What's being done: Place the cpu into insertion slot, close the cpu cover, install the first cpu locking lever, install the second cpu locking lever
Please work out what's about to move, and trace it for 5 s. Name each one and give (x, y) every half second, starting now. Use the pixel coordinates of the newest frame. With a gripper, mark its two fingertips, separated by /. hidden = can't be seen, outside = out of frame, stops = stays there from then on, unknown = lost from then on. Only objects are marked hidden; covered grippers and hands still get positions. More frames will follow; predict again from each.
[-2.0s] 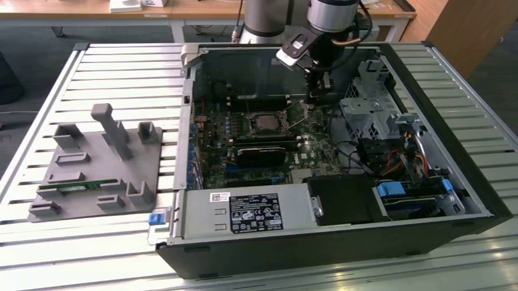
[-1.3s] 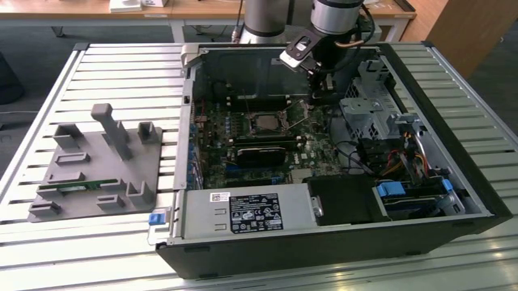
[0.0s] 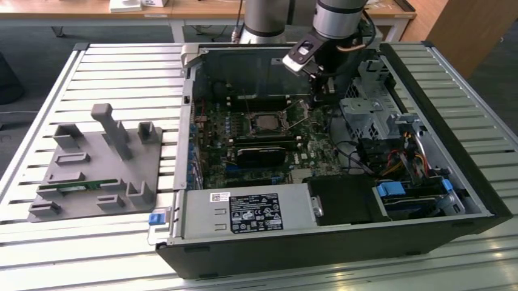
metal CPU locking lever: (296, 123) (296, 123) (296, 122) (295, 121) (292, 120) (290, 119) (287, 118) (285, 117) stops
gripper: (313, 111)/(313, 111) (313, 112)/(313, 112) (311, 113)/(311, 112) (307, 113)/(307, 113) (303, 113)/(303, 113) (300, 113)/(299, 113) (297, 113)/(297, 113) (296, 114)/(296, 114) (294, 114)/(294, 114) stops

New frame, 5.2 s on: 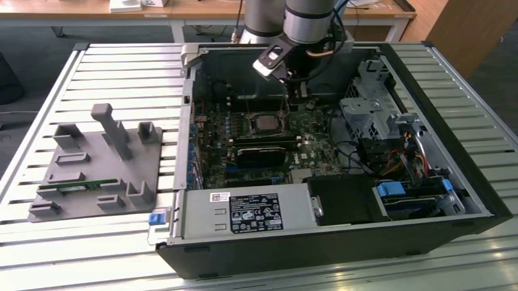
metal CPU locking lever: (282, 116) (280, 116) (275, 119) (271, 122) (271, 122) (271, 122) (271, 122) (271, 123) (270, 124) stops
gripper: (291, 115)/(291, 115) (290, 115)/(290, 115) (289, 116)/(289, 116) (288, 116)/(288, 116) (284, 117)/(284, 117) (280, 118)/(280, 117) (279, 119)/(279, 119) (272, 120)/(272, 120) (268, 122)/(268, 122) (265, 124)/(265, 123) (262, 125)/(262, 124)

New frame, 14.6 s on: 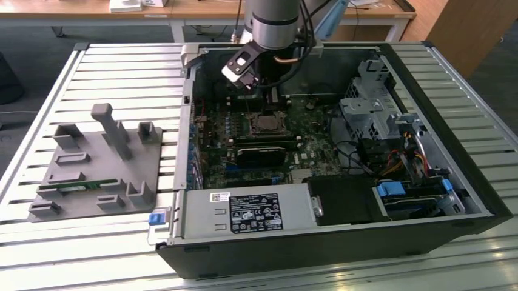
gripper: (267, 119)/(267, 119) (267, 118)/(267, 118) (267, 117)/(267, 117) (267, 116)/(267, 116) (267, 114)/(267, 114) (268, 114)/(267, 114) (268, 113)/(268, 113) (268, 112)/(268, 112) (268, 110)/(268, 110) (268, 108)/(268, 108) (269, 106)/(269, 106)

